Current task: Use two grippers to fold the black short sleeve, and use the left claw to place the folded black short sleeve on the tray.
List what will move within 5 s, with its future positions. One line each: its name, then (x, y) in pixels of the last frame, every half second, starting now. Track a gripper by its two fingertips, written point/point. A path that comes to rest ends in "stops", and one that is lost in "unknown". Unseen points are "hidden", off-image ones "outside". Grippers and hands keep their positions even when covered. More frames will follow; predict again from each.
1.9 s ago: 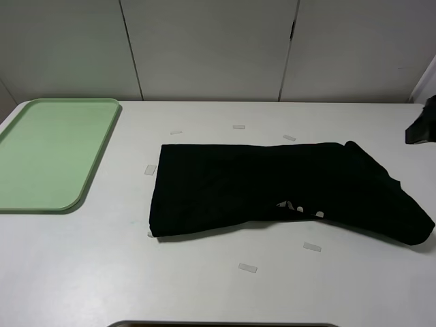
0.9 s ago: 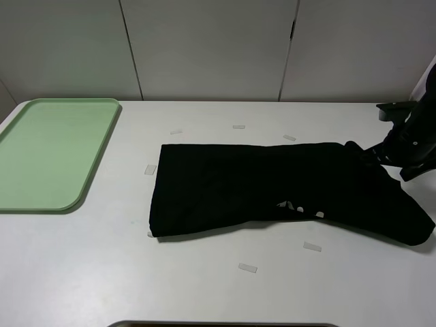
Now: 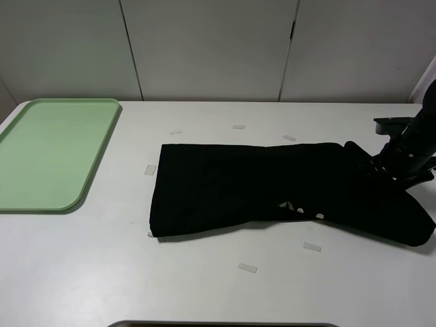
black short-sleeve shirt: (283, 187) (295, 184) (308, 180) (325, 173) (332, 175) (325, 180) (313, 182) (305, 184) (298, 185) (296, 186) (293, 187)
right gripper: (379, 188)/(385, 191) (388, 172)/(394, 174) (397, 155)/(403, 158) (418, 133)/(424, 135) (420, 137)/(425, 139) (393, 153)/(398, 154) (364, 159)/(370, 158) (343, 152)/(365, 147) (326, 137)/(375, 124) (341, 139)/(396, 124) (336, 152)/(385, 140)

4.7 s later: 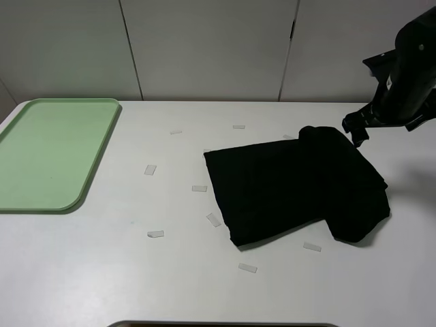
right gripper: (357, 146)/(409, 130) (319, 157)/(366, 148) (300, 147)/(345, 142) (361, 126)/(427, 108) (422, 134)/(435, 117) outside outside outside outside outside outside

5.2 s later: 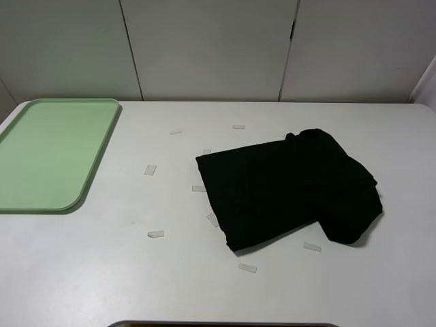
black short-sleeve shirt: (287, 189) (287, 189) (287, 189) (287, 189) (287, 189) (287, 189) (287, 189) (289, 188) (294, 188) (295, 189) (273, 196)
left gripper: outside outside outside (16, 167)/(0, 178) (102, 160)/(53, 171) (188, 182)/(137, 187) (227, 191)/(183, 196) (252, 193)/(216, 200) (251, 194)/(234, 199) (243, 193)/(238, 195) (223, 181)/(218, 183)

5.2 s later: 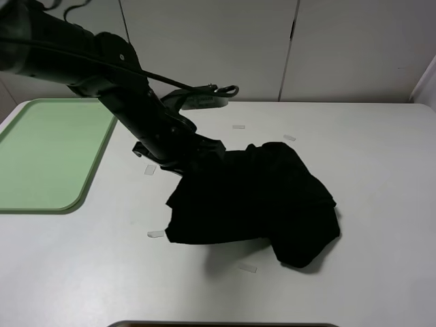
black short-sleeve shirt: (255, 202) (183, 208) (187, 213) (215, 215) (238, 217) stops
left gripper: (208, 174)/(202, 176) (153, 159)/(148, 161) (170, 166)/(165, 168) (214, 184)/(209, 184) (256, 198)/(244, 193) (282, 182)/(234, 160) (277, 163)/(221, 141) (259, 191)/(206, 169) (262, 204)/(213, 183) (269, 206)/(224, 184) (274, 184)/(225, 163)

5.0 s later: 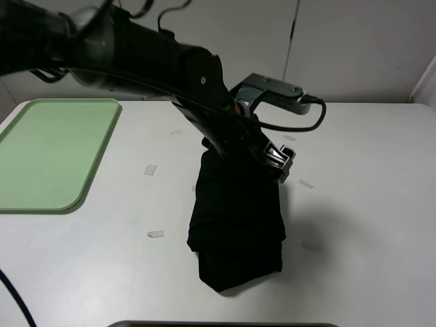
black short-sleeve shirt: (237, 215) (237, 215) (237, 215) (237, 215) (237, 215) (240, 215) (241, 217) (238, 217) (218, 209) (169, 188) (121, 168)
left gripper: (274, 184)/(225, 163) (258, 184)/(206, 154) (234, 222)/(180, 187) (232, 230)/(175, 207) (241, 222)/(180, 215) (247, 224)/(192, 220) (249, 225)/(204, 220) (239, 224)/(212, 219) (214, 214)/(197, 209) (165, 189)/(149, 184) (117, 164)/(100, 159)

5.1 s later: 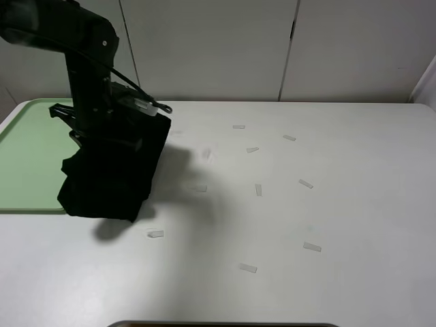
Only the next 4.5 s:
black short-sleeve shirt: (113, 165) (70, 151) (33, 133) (31, 139) (29, 145) (27, 151) stops
left gripper: (109, 160)/(93, 155) (58, 145)/(42, 140) (17, 129)/(0, 127) (29, 131)/(0, 129) (41, 133)/(0, 131) (53, 135)/(0, 133) (21, 99)/(0, 96) outside outside outside

